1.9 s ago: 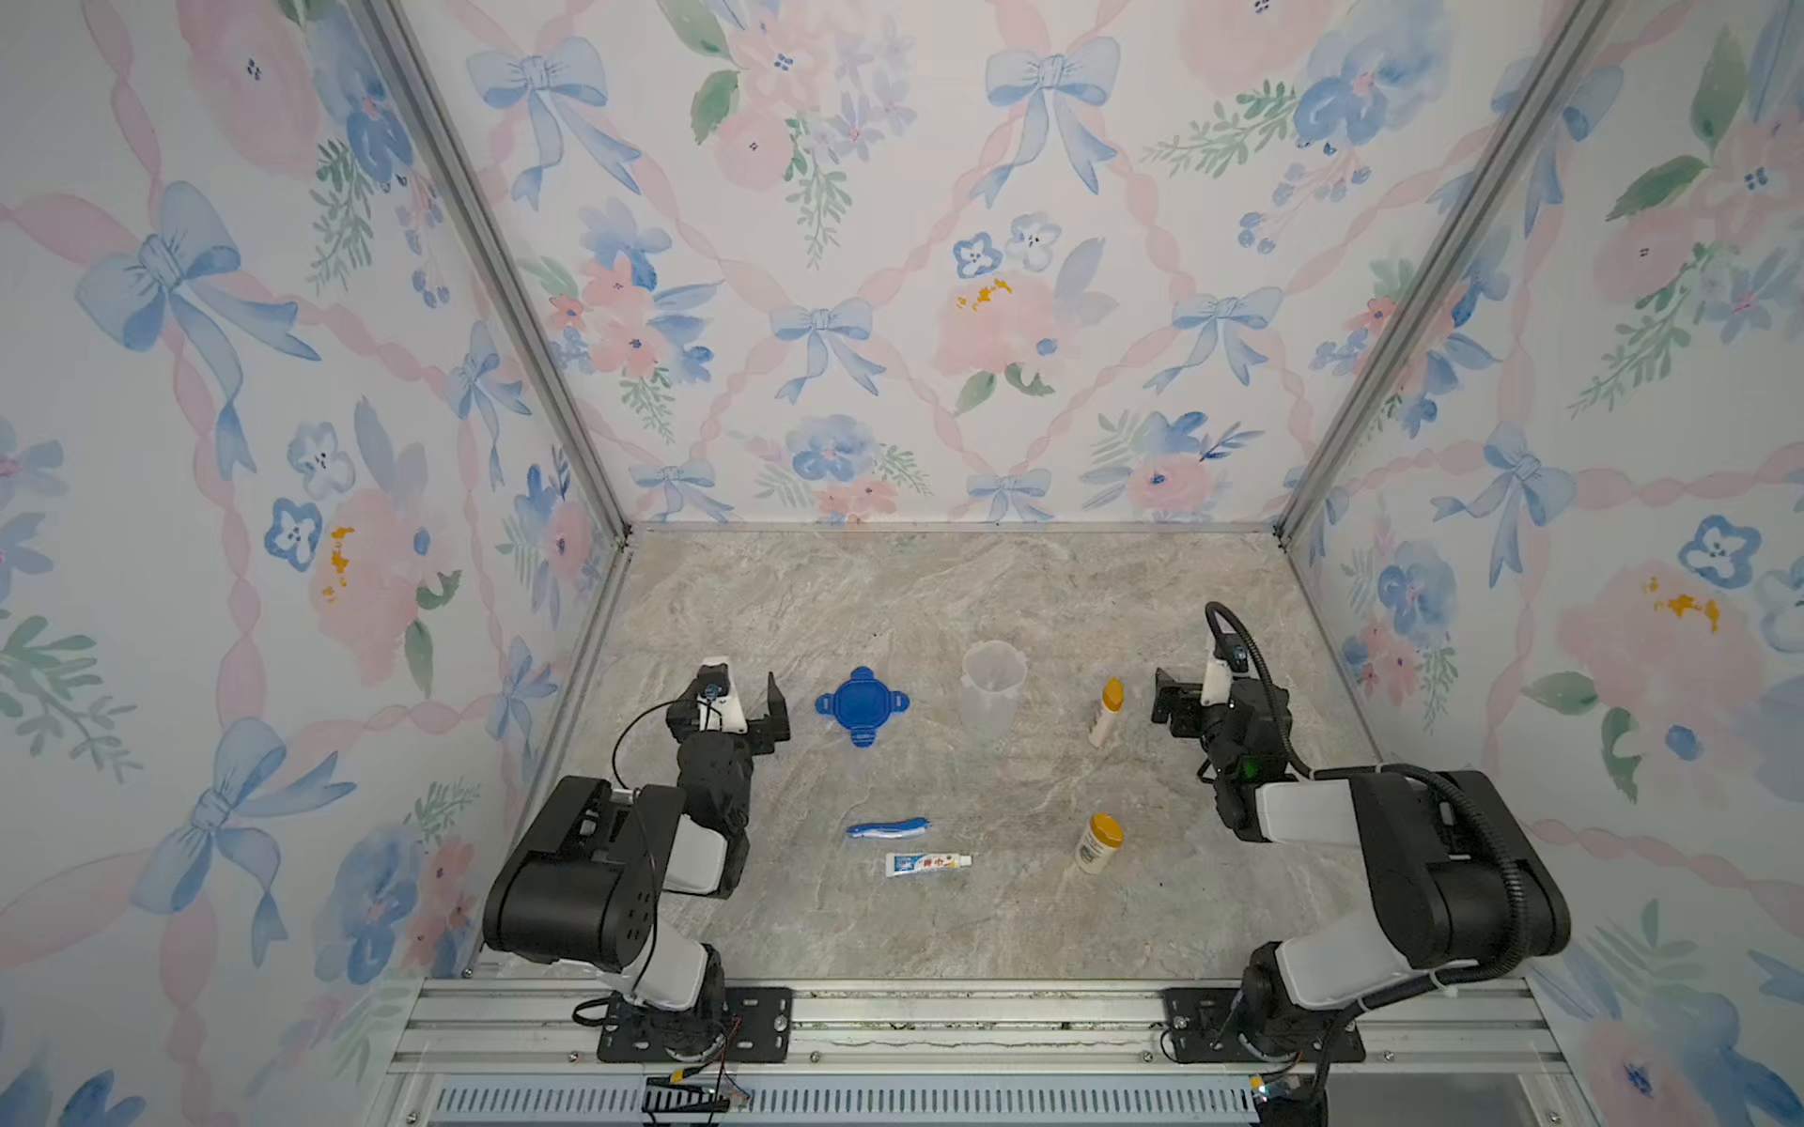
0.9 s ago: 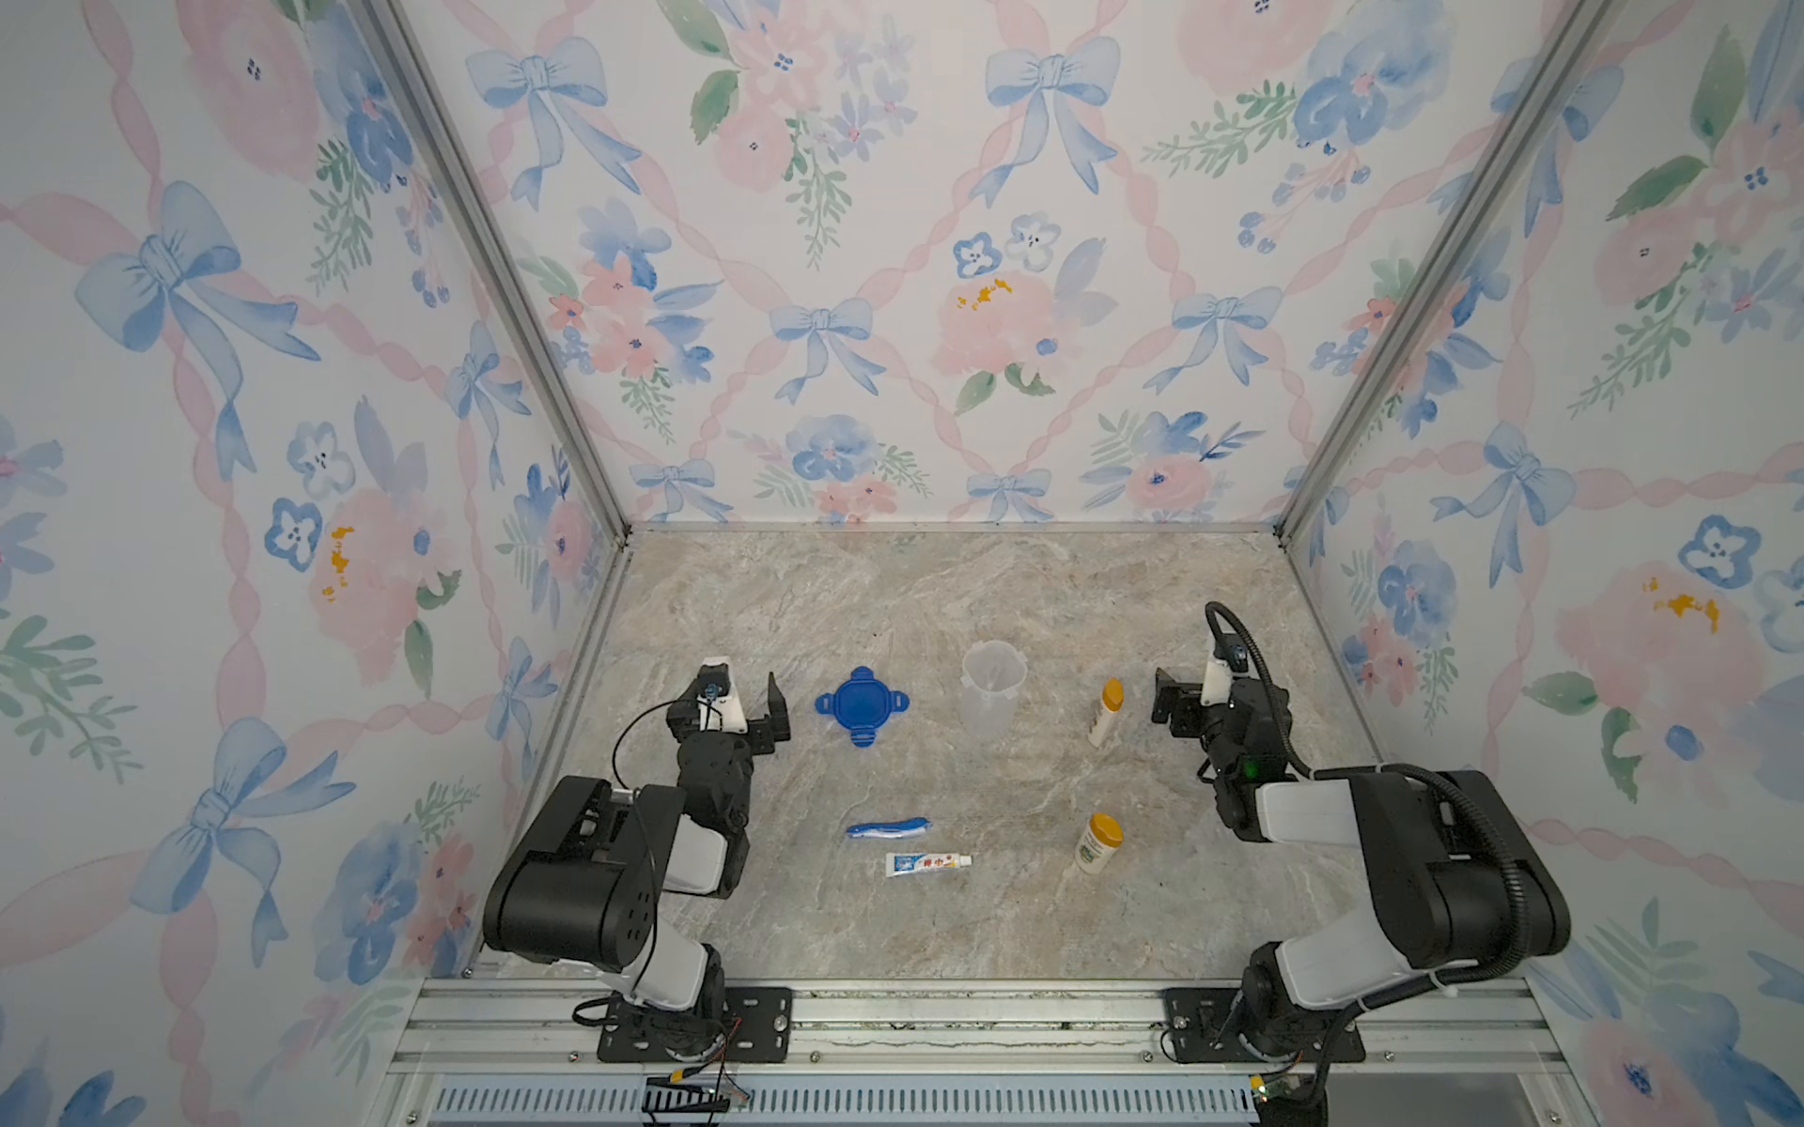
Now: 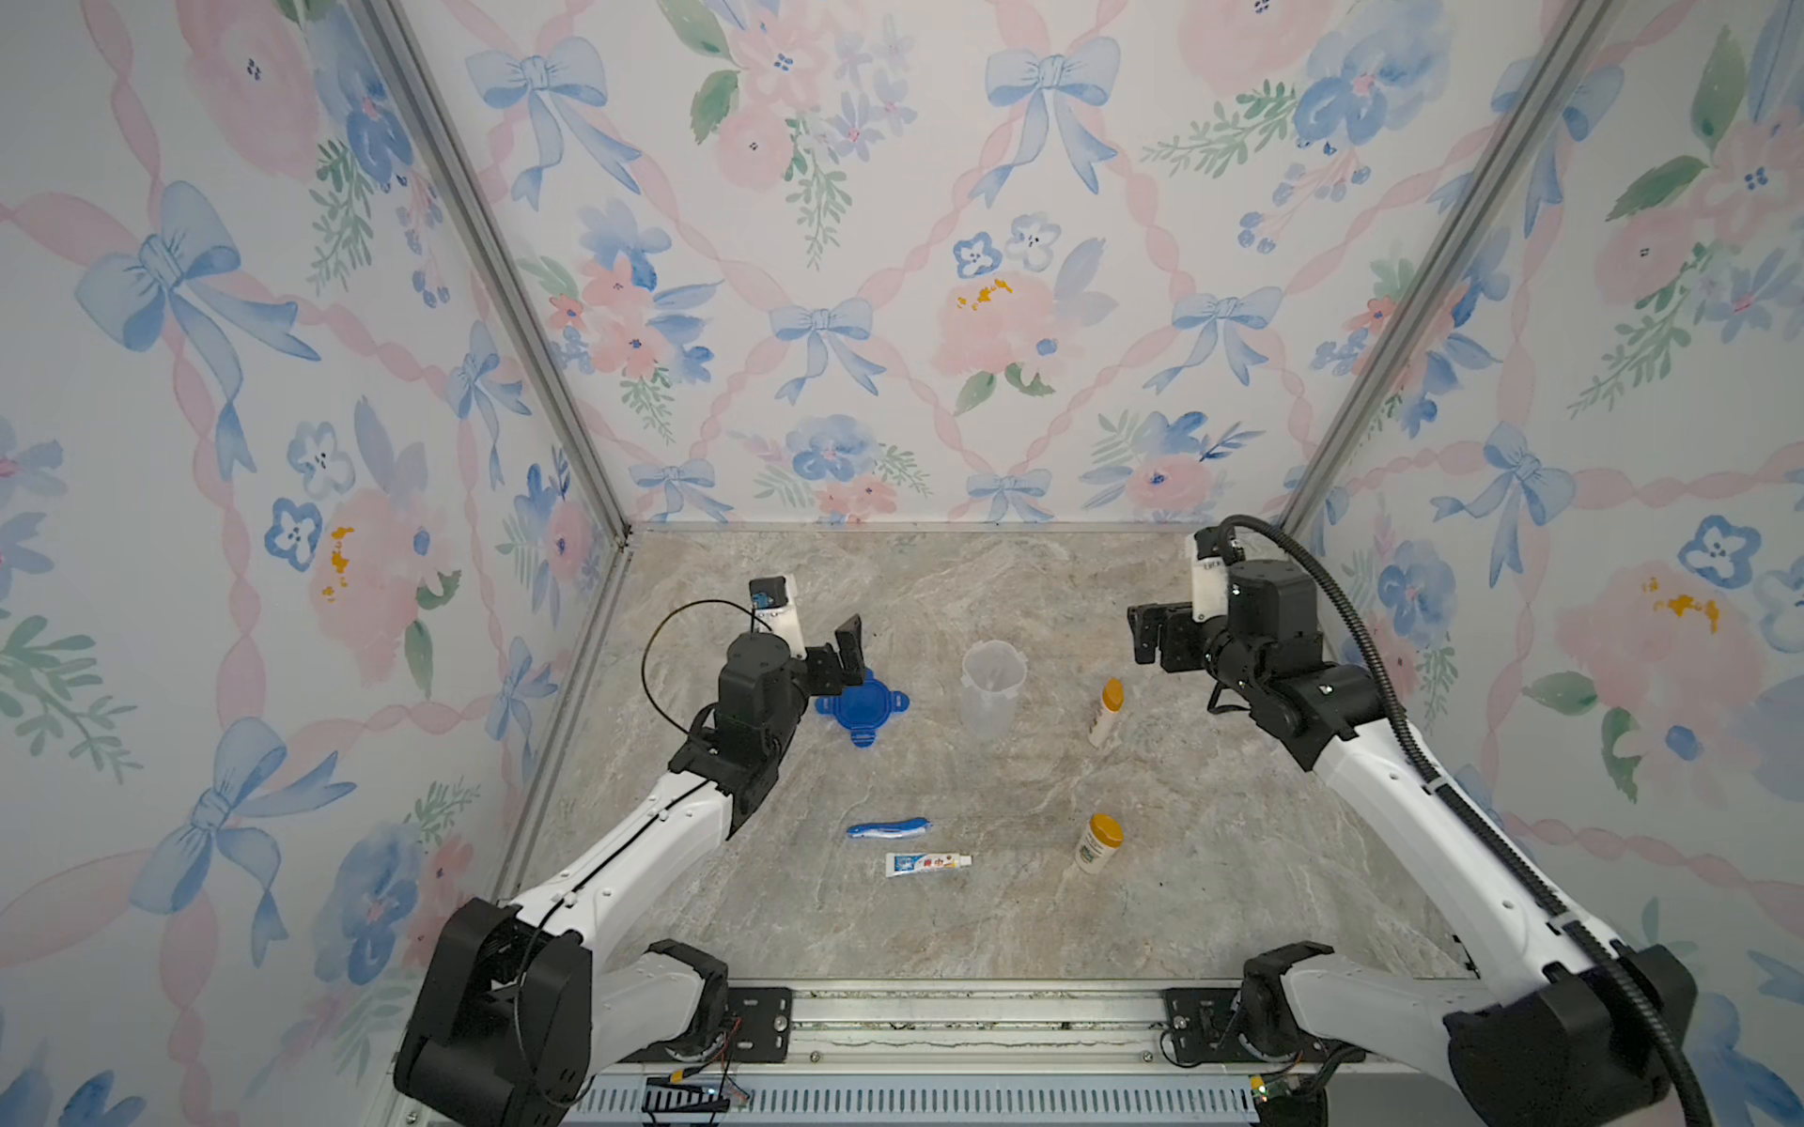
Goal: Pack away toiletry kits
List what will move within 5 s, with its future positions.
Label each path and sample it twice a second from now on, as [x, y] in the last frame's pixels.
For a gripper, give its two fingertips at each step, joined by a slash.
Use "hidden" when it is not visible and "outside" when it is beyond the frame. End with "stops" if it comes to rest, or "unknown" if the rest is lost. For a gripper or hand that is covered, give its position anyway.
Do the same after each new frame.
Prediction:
slim orange-capped bottle: [1108, 710] [1108, 710] [1108, 710] hidden hidden hidden hidden [974, 687] stops
robot's left gripper: [790, 624]/[859, 621] [844, 662]/[910, 669] [830, 660]/[899, 667] [818, 673]/[888, 679] [892, 694]/[956, 724] [874, 689]/[940, 719] [862, 683]/[929, 709] [854, 679]/[923, 704] [880, 688]/[945, 715] stops
robot's right gripper: [1129, 614]/[1203, 605] [1086, 700]/[1151, 686] [1093, 701]/[1124, 694] [1109, 690]/[1120, 688] [1025, 586]/[1036, 581] [964, 640]/[974, 634] [968, 658]/[977, 652] [960, 648]/[984, 635] [1075, 762]/[1146, 737] [1065, 838]/[1127, 814] [1083, 837]/[1099, 830]

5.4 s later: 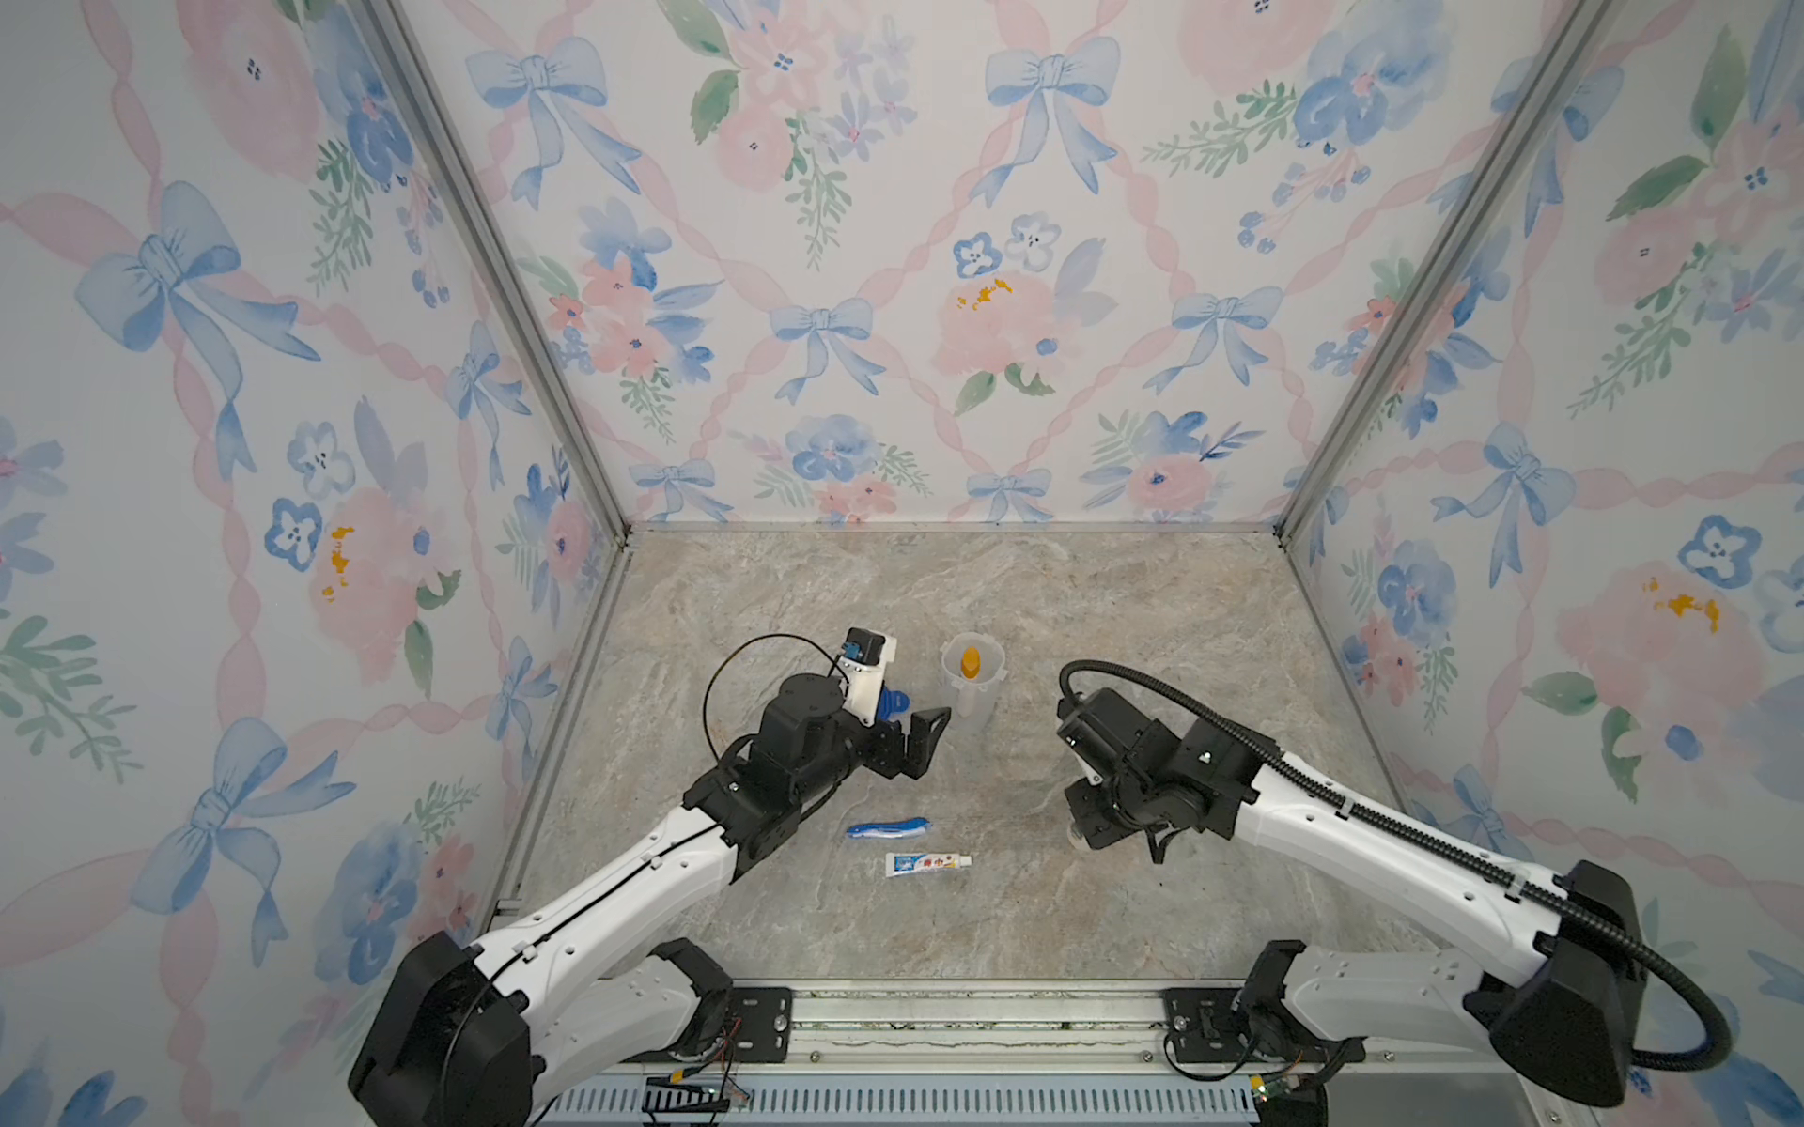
wide orange-capped bottle: [1085, 823] [1009, 696] [977, 642] [978, 637] [987, 640] [986, 654] [983, 670] [988, 682] stops
robot's left gripper: [885, 686]/[948, 713] [857, 680]/[923, 700] [849, 684]/[916, 703] [847, 683]/[914, 701] [848, 686]/[914, 703] [849, 689]/[916, 707] [865, 684]/[931, 706] [878, 755]/[941, 789] [884, 800]/[942, 843] [875, 807]/[913, 838] [891, 812]/[907, 825]
robot's right gripper: [1077, 812]/[1093, 805] [992, 626]/[1006, 618] [967, 631]/[980, 622] [970, 627]/[982, 618] [985, 628]/[999, 619] [985, 642]/[997, 633] [983, 661]/[995, 652] [977, 664]/[996, 651] [1015, 658]/[1063, 631] [1031, 663]/[1088, 637] [1075, 635]/[1138, 614]

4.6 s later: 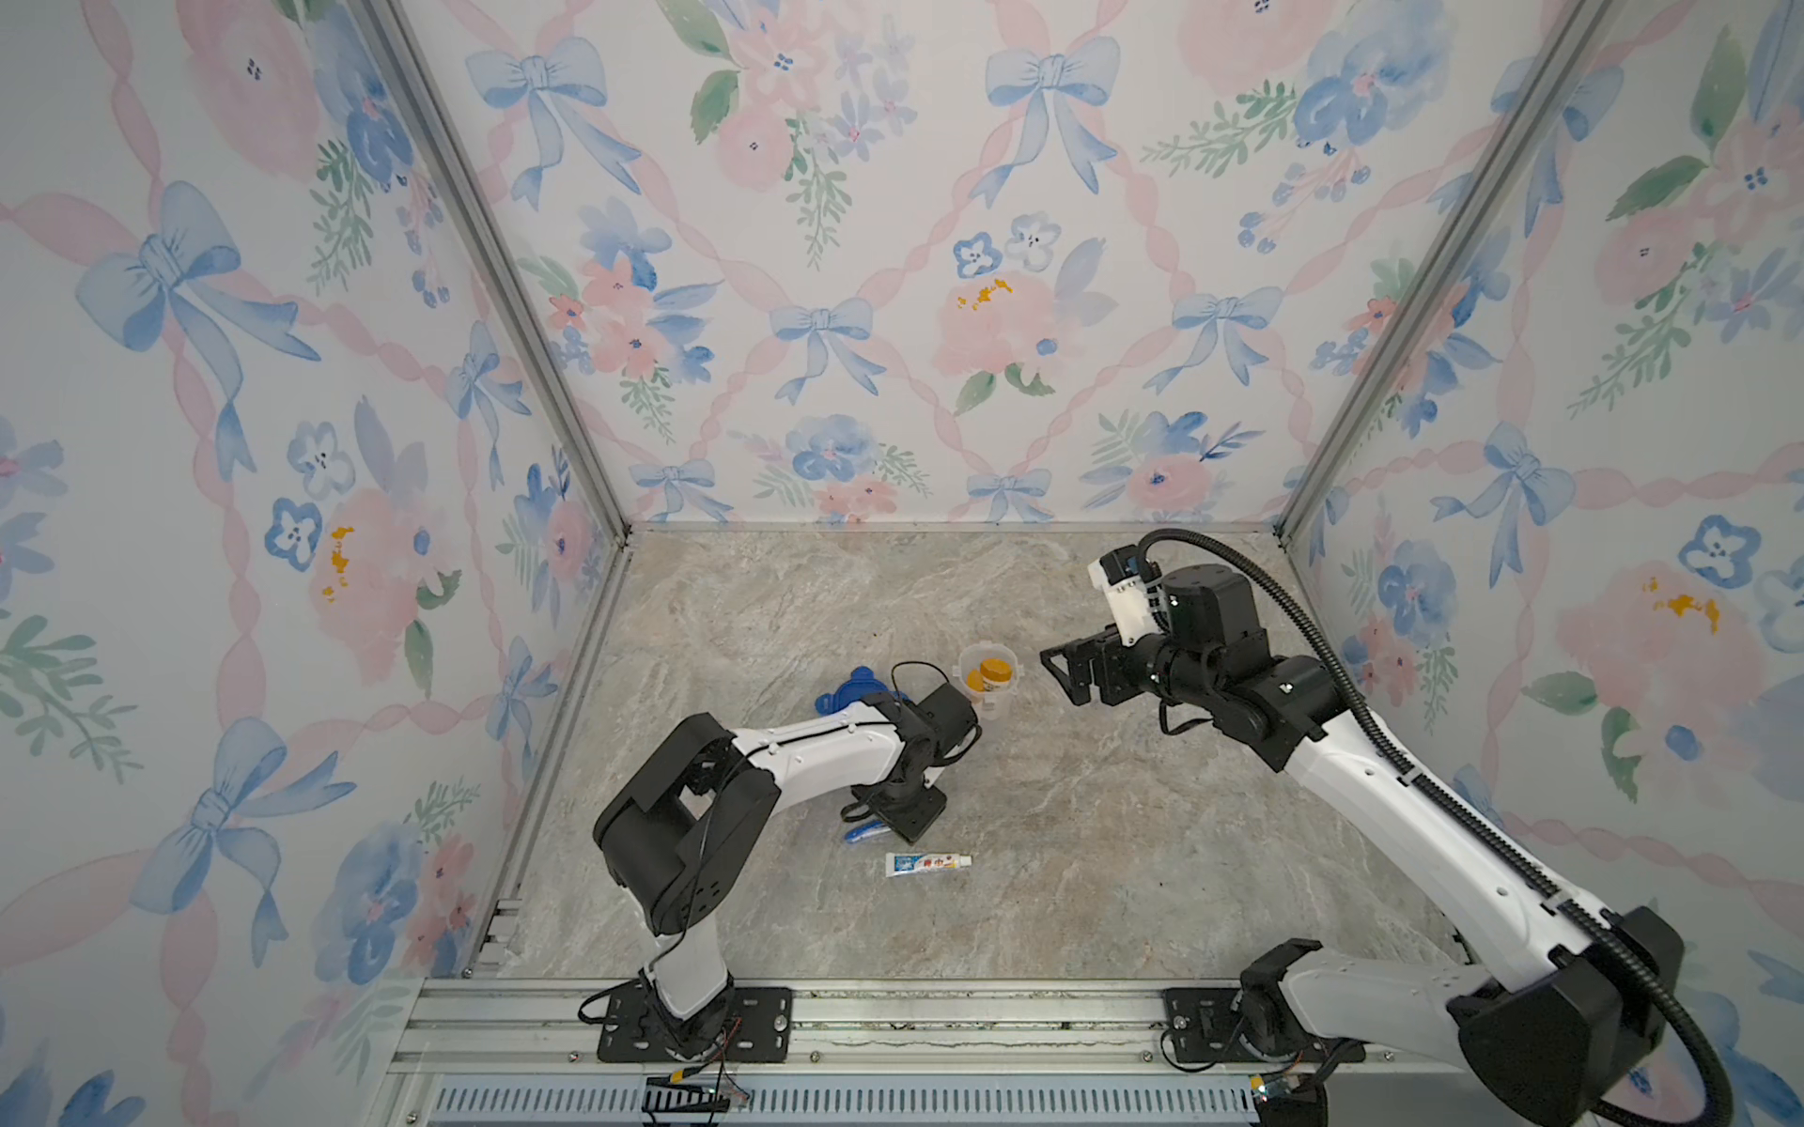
blue folding toothbrush: [882, 828] [877, 831] [891, 727] [967, 653] [1007, 661] [1006, 667] [997, 687] [987, 707] stops
robot's left gripper: [883, 806]/[915, 832] [890, 812]/[901, 822] [899, 695]/[914, 702] [970, 625]/[985, 633] [1021, 634]/[1035, 642] [1019, 642]/[1032, 651] [996, 630]/[1039, 661] [940, 695]/[995, 754] [925, 844]/[976, 903] [927, 838]/[961, 878] [942, 861]/[957, 880]
robot's right gripper: [1044, 657]/[1103, 632] [1076, 634]/[1139, 614] [1069, 661]/[1129, 643] [1089, 668]/[1149, 651] [1105, 672]/[1168, 657] [1110, 670]/[1173, 656] [1117, 666]/[1181, 651] [1083, 682]/[1141, 664] [1086, 695]/[1141, 678] [1102, 685]/[1156, 670] [1120, 676]/[1176, 663]

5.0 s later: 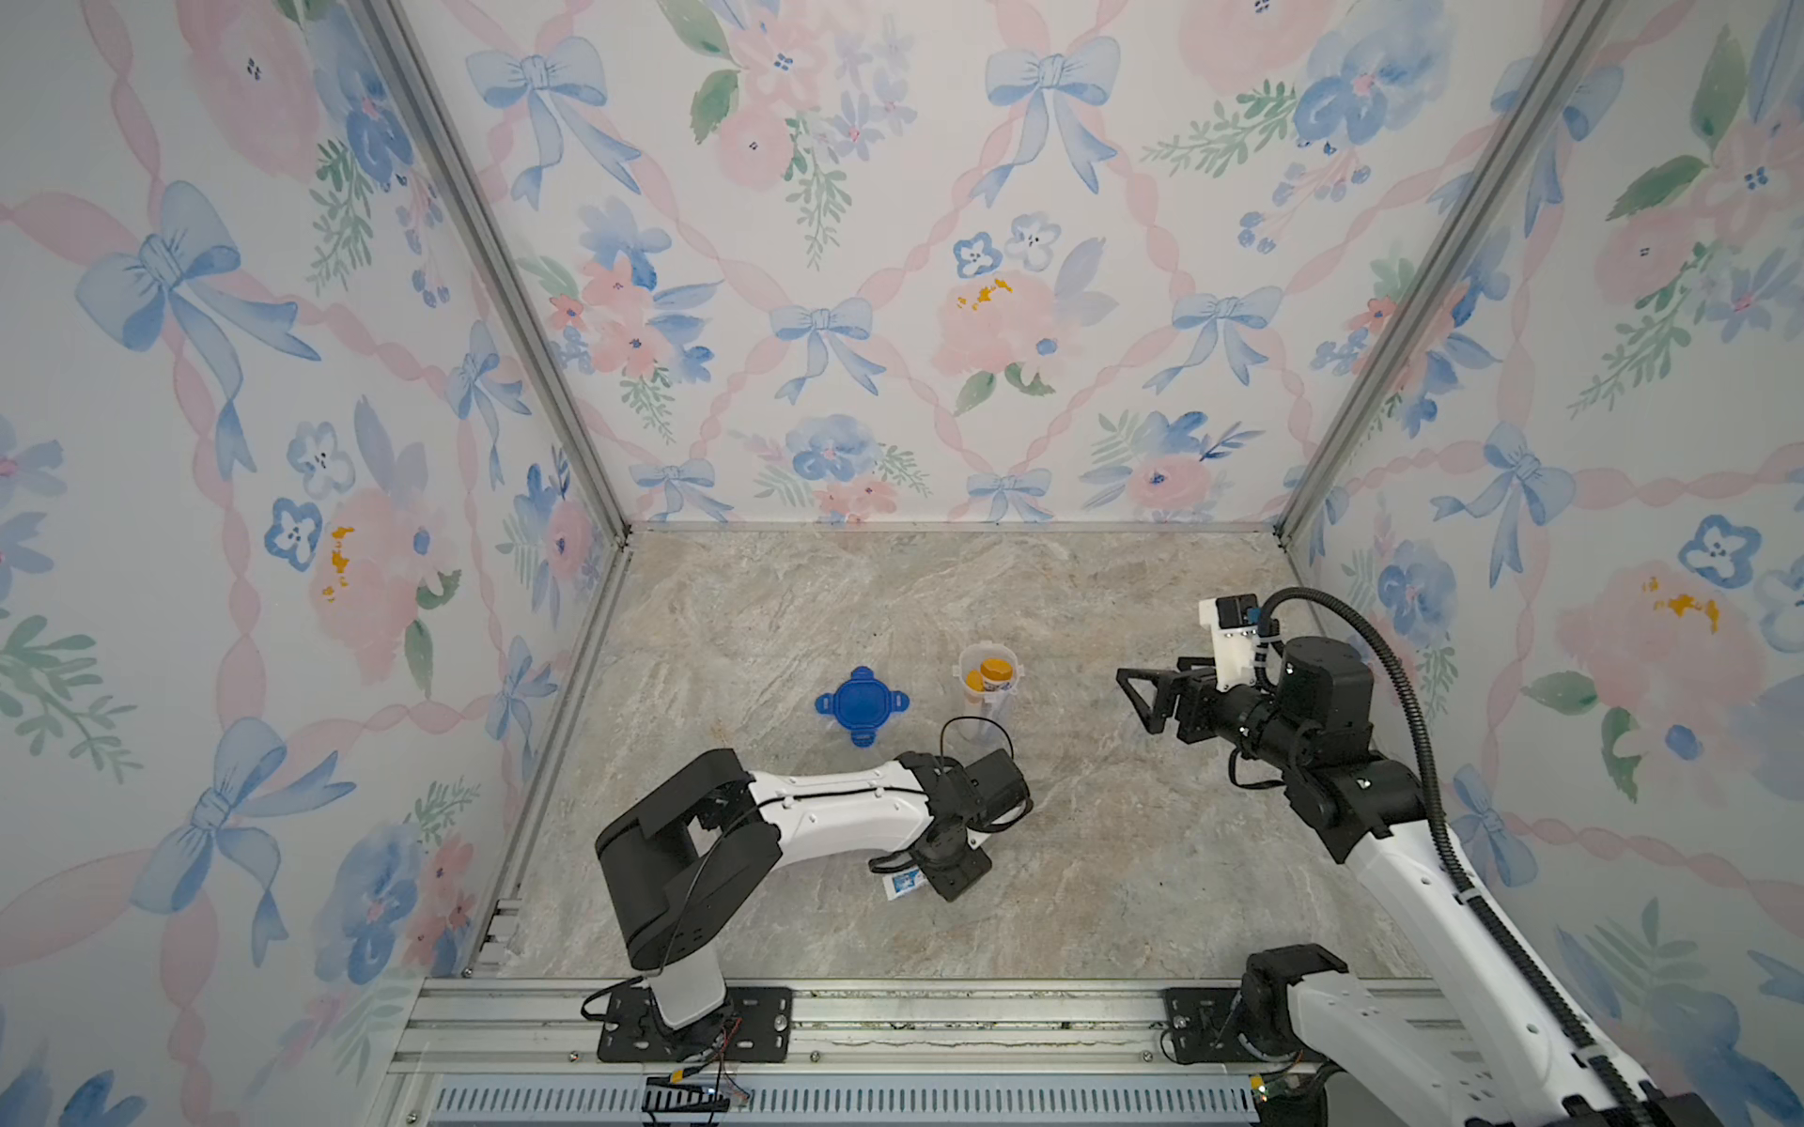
small toothpaste tube: [925, 873] [938, 854] [990, 698] [1006, 650] [1002, 652] [1001, 656] [1001, 660] [1001, 666] [994, 684] [990, 699] [989, 702]
robot's left gripper: [942, 861]/[957, 880] [949, 868]/[958, 879] [1022, 649]/[1034, 657] [1011, 619]/[1022, 626] [1001, 622]/[1011, 627] [1010, 628]/[1020, 634] [1012, 628]/[1023, 635] [1014, 629]/[1026, 637] [1001, 634]/[1032, 657] [908, 568]/[974, 597] [801, 677]/[865, 684]
robot's right gripper: [1120, 676]/[1176, 663] [1121, 675]/[1178, 662] [1122, 671]/[1178, 660] [1118, 662]/[1174, 651] [1118, 662]/[1175, 651] [1128, 659]/[1188, 648] [1128, 658]/[1188, 647] [1120, 656]/[1179, 646] [1122, 647]/[1182, 636] [1111, 655]/[1171, 641] [1029, 688]/[1083, 649]

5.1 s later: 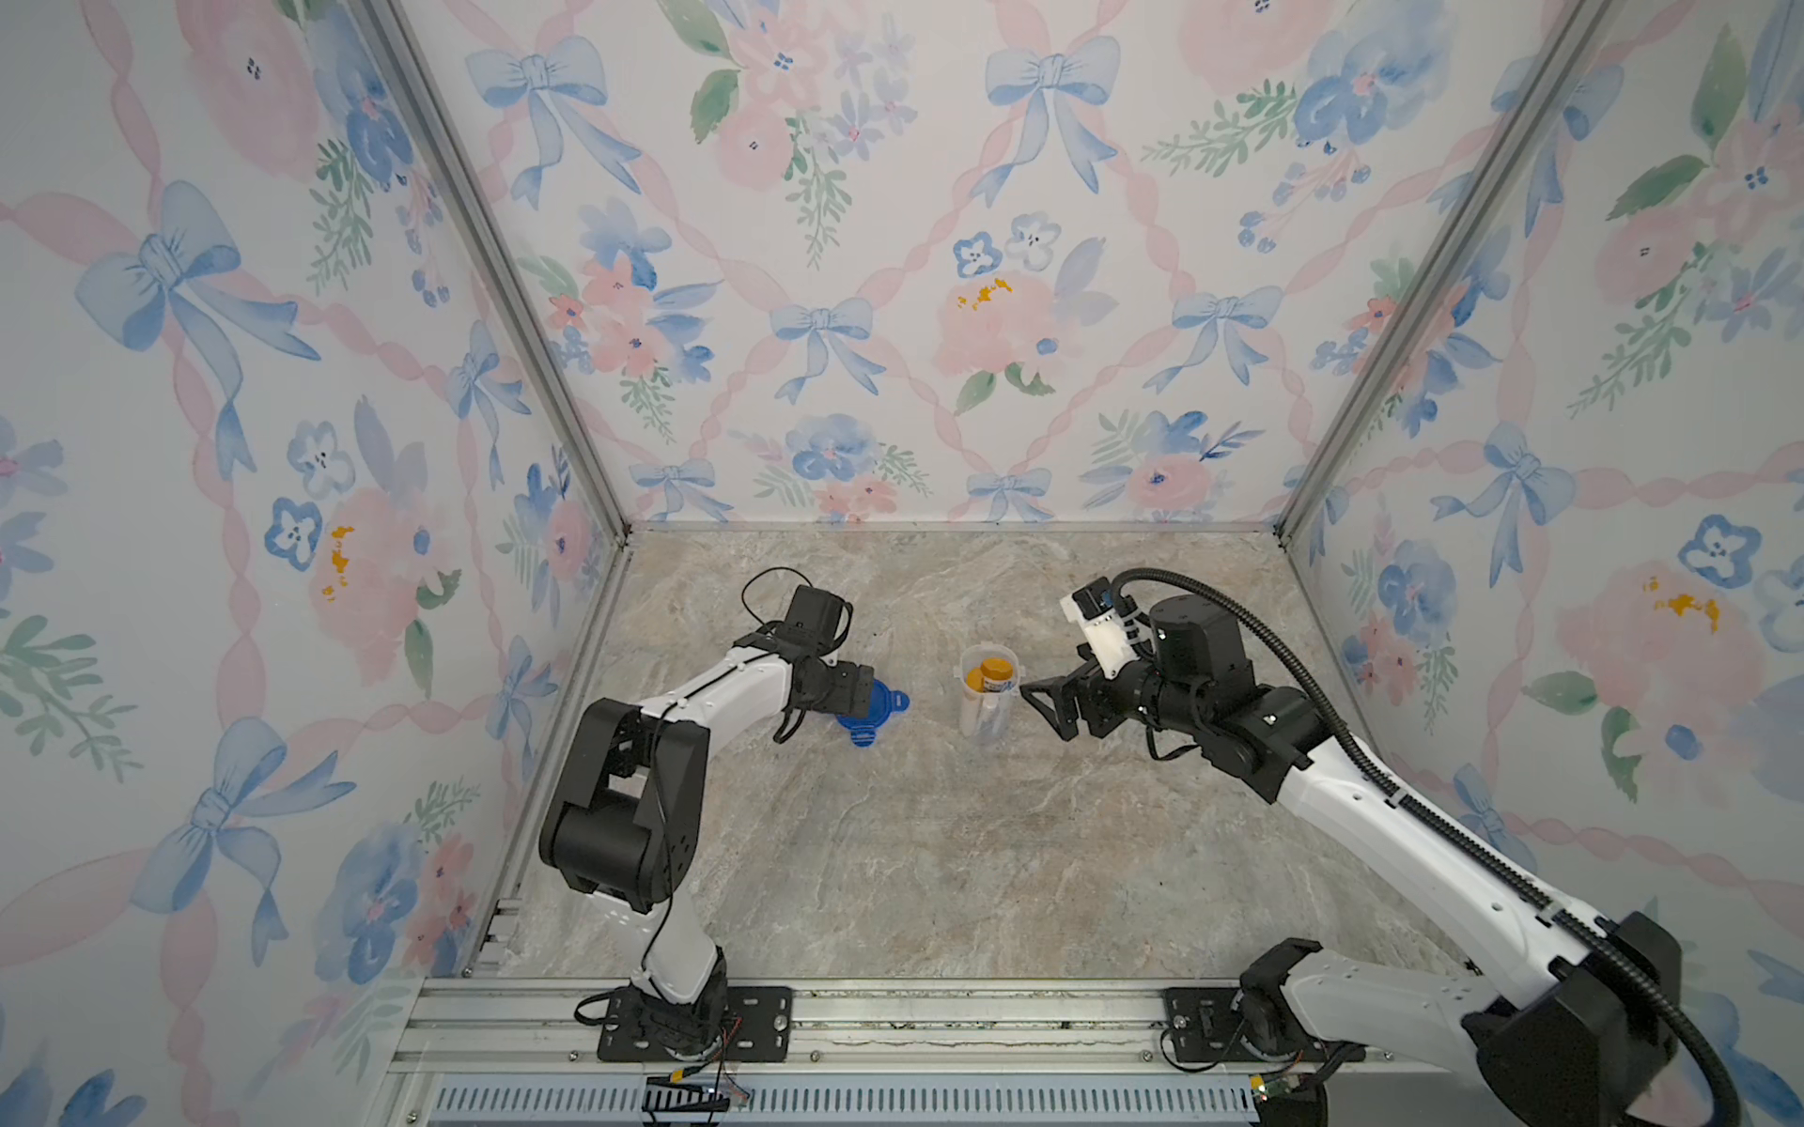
blue clip lid: [862, 704] [862, 704] [862, 704] [871, 710] [870, 705] [857, 644] [944, 596] [982, 623] [1000, 663] stops
robot's left gripper: [797, 688]/[861, 696] [799, 701]/[834, 699] [815, 705]/[832, 700] [829, 710]/[834, 708] [833, 706]/[835, 705] [825, 620]/[826, 620] [918, 569]/[920, 568] [982, 628]/[983, 628] [964, 653]/[966, 652] [937, 663]/[938, 662] [940, 668]/[942, 667]
robot's right gripper: [1023, 690]/[1075, 652] [1019, 681]/[1070, 645] [1028, 678]/[1080, 642] [1040, 672]/[1094, 638] [1044, 669]/[1098, 635] [1057, 653]/[1113, 626] [1083, 645]/[1138, 631] [1099, 646]/[1156, 637] [1107, 643]/[1165, 634] [1089, 649]/[1144, 640] [1047, 654]/[1100, 641]

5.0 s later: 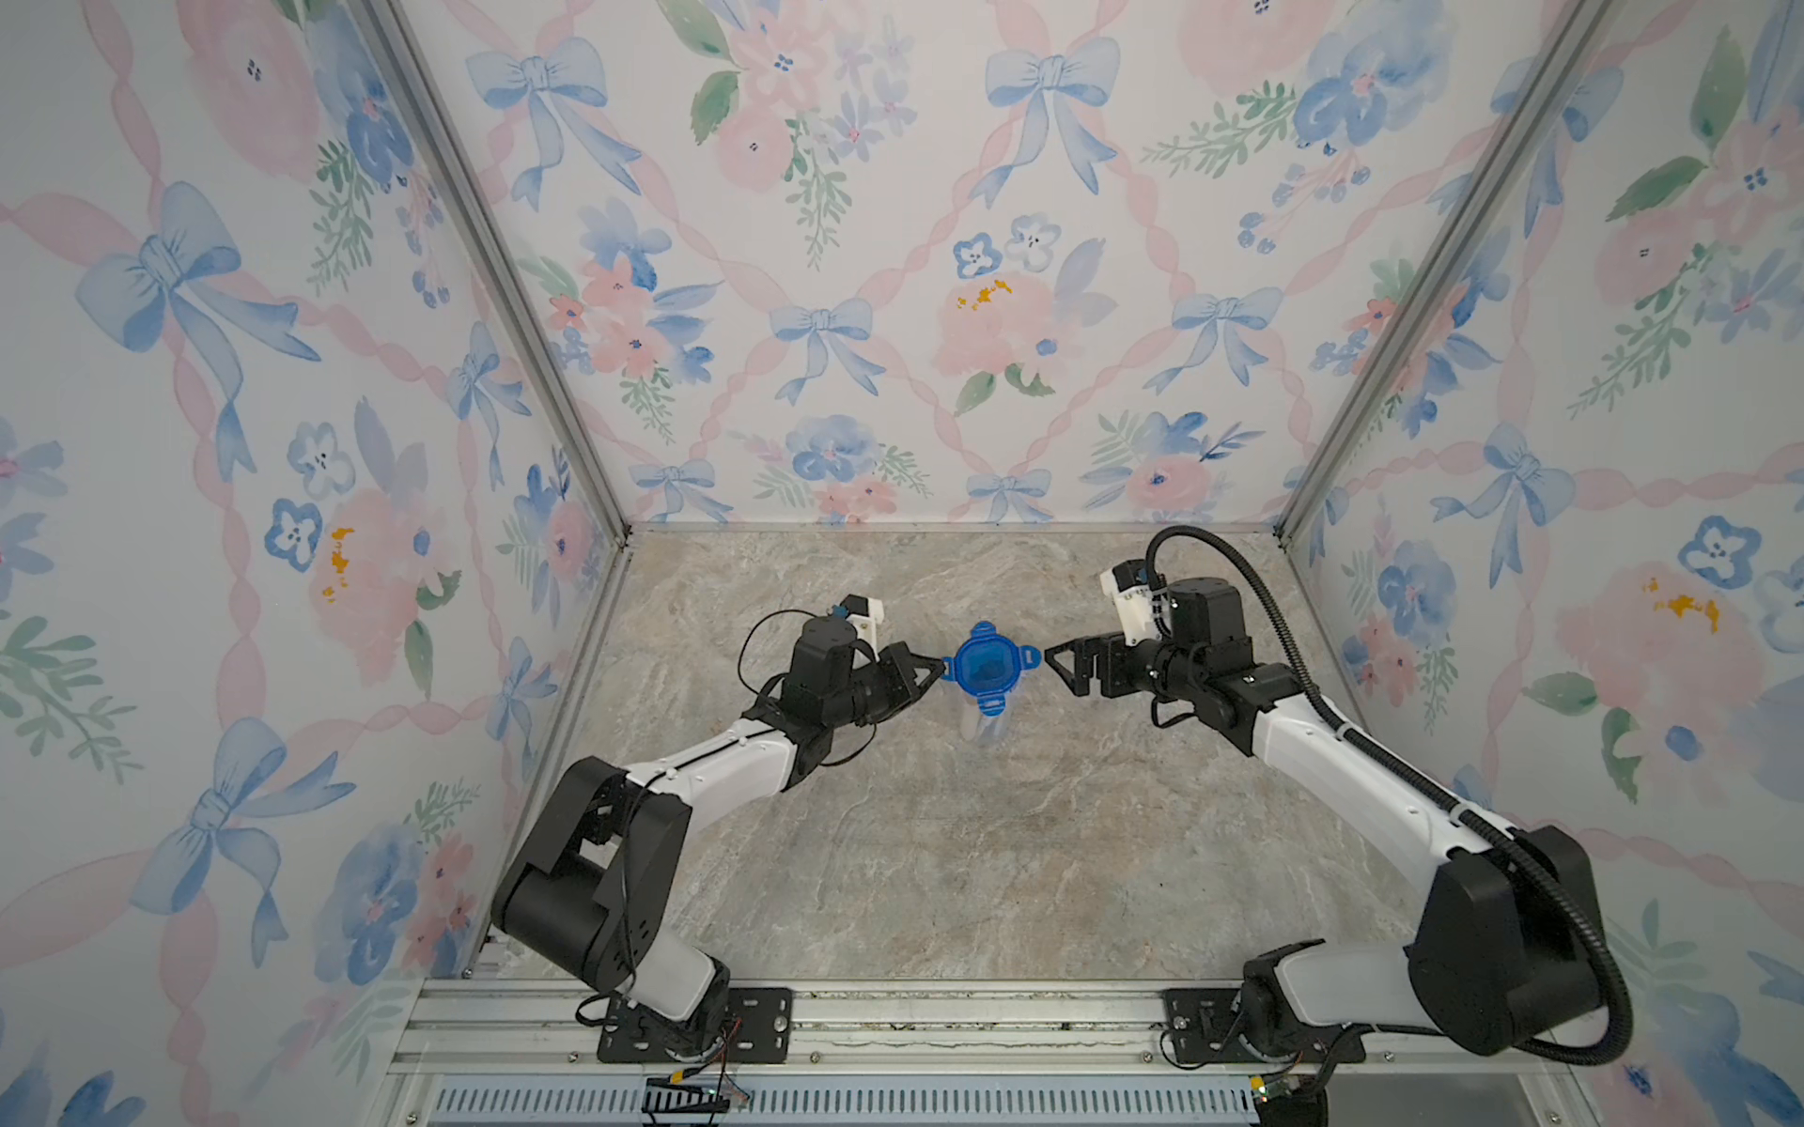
robot's left gripper: [940, 668]/[942, 667] [943, 669]/[944, 668] [946, 670]/[947, 669] [945, 672]/[947, 671] [945, 673]/[946, 672] [944, 675]/[946, 674] [938, 688]/[954, 679] [920, 697]/[950, 680] [902, 688]/[948, 668] [928, 658]/[979, 649] [938, 674]/[982, 666]
robot's right gripper: [1047, 654]/[1100, 641] [1025, 659]/[1054, 651] [1019, 660]/[1035, 657] [1026, 656]/[1031, 655] [1025, 651]/[1029, 650] [1026, 652]/[1030, 651] [1027, 651]/[1033, 650] [1022, 653]/[1042, 650] [1040, 650]/[1065, 644] [1028, 648]/[1049, 640] [1018, 666]/[1042, 658]

